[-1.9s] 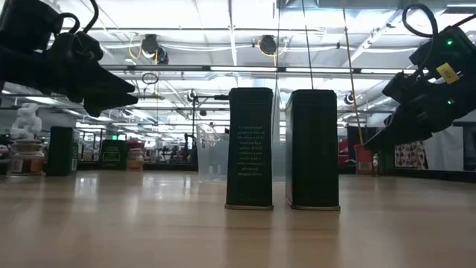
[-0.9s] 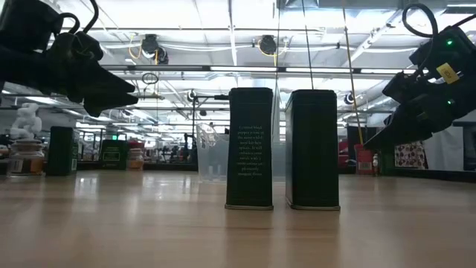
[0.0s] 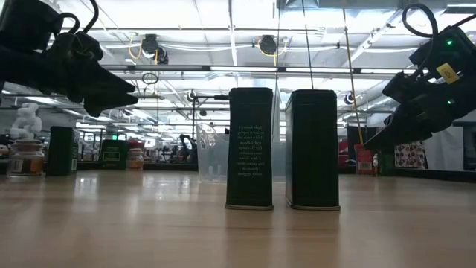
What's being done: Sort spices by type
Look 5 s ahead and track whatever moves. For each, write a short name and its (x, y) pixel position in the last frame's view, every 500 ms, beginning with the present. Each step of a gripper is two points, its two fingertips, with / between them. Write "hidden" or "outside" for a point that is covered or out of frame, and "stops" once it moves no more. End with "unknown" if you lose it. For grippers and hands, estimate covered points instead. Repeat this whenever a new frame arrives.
robot's left gripper: (139, 104)/(136, 94) (139, 104)/(136, 94) (138, 106)/(137, 92) (144, 83)/(140, 67) (162, 30)/(154, 10) outside outside outside (147, 26)/(147, 13) (179, 5)/outside (180, 19)/(180, 3)
robot's right gripper: (365, 147)/(365, 147) (365, 147)/(365, 147) (355, 129)/(355, 129) (343, 79)/(343, 79) (333, 36)/(333, 36) outside outside outside (331, 9)/(328, 10) (364, 29)/(342, 39) (388, 48)/(365, 59)

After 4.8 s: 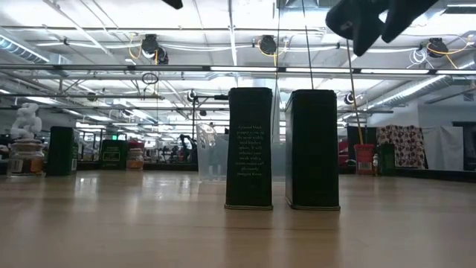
robot's left gripper: (183, 9)/outside (146, 49)/(154, 42) (120, 67)/(133, 66) (73, 91)/(84, 93) (54, 96)/(74, 99) (57, 102)/(80, 106) (62, 105)/(85, 109) (52, 120)/(75, 124) (58, 127)/(81, 130) (52, 115)/(75, 118) (53, 123)/(77, 126)
robot's right gripper: (383, 44)/(360, 55) (388, 48)/(365, 59) (389, 49)/(366, 59) (397, 55)/(374, 65) (408, 77)/(384, 84) (405, 76)/(380, 83) (405, 76)/(380, 83) (402, 74)/(377, 81) (400, 73)/(374, 80) stops

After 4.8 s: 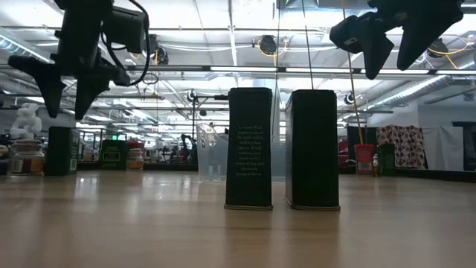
dark green spice tin with barcode: (62, 151) (61, 151) (63, 152) (64, 152) (99, 129) (134, 106) (224, 14) (264, 20) (277, 61) (271, 105) (270, 117)
robot's left gripper: (53, 118)/(77, 121) (50, 131)/(74, 134) (56, 135)/(79, 138) (57, 140)/(80, 144) (63, 141)/(77, 143) (133, 102)/(143, 97) (219, 20)/(224, 6) (258, 25)/(262, 12) (275, 69)/(279, 60) (279, 106)/(283, 101) (280, 119)/(283, 116)
robot's right gripper: (397, 71)/(371, 78) (397, 71)/(371, 78) (396, 71)/(371, 78) (396, 71)/(371, 77) (396, 71)/(371, 78) (416, 78)/(391, 85) (418, 72)/(394, 80) (429, 77)/(406, 85) (436, 69)/(410, 76) (413, 10)/(390, 22) (370, 58)/(359, 64)

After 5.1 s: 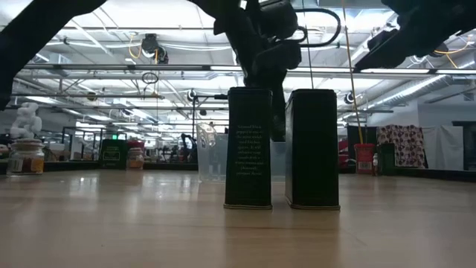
dark green spice tin with barcode: (271, 118) (268, 121) (252, 129) (238, 138) (239, 141) (239, 142) (238, 152) stops
robot's left gripper: (280, 122)/(284, 119) (274, 123)/(276, 121) (247, 126)/(246, 124) (232, 136)/(230, 136) (234, 139)/(232, 139) (233, 139)/(232, 139) (234, 139)/(231, 139) (229, 137)/(225, 139) (235, 114)/(232, 114) (232, 47)/(232, 38) outside

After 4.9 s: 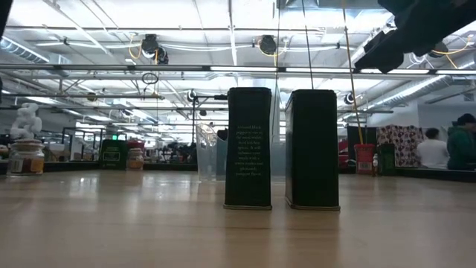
robot's left gripper: outside outside (229, 1)/outside (250, 4)/outside (260, 8)/outside (271, 40)/(279, 9) (278, 62)/(286, 27) (274, 84)/(283, 53) (273, 85)/(281, 56) (266, 107)/(269, 89) (267, 108)/(270, 89)

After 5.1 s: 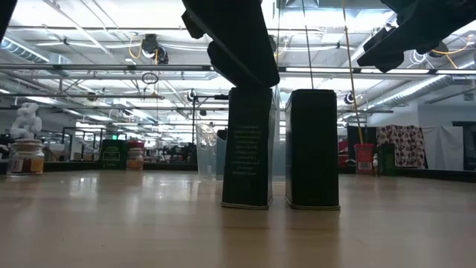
robot's left gripper: (267, 108)/(271, 89) (289, 70)/(301, 36) (261, 86)/(291, 52) (263, 74)/(262, 38) (265, 74)/(262, 43) (266, 95)/(263, 77) (257, 108)/(250, 96) (263, 108)/(256, 96) (264, 118)/(258, 108) stops

